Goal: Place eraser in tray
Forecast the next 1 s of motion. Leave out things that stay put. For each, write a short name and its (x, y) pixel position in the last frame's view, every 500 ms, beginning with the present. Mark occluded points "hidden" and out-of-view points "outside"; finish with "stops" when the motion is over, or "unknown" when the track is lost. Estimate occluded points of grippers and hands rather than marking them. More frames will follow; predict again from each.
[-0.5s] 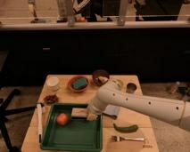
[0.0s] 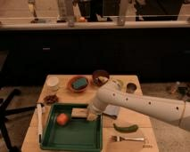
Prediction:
wooden block eraser: (83, 113) (88, 118) (88, 120)

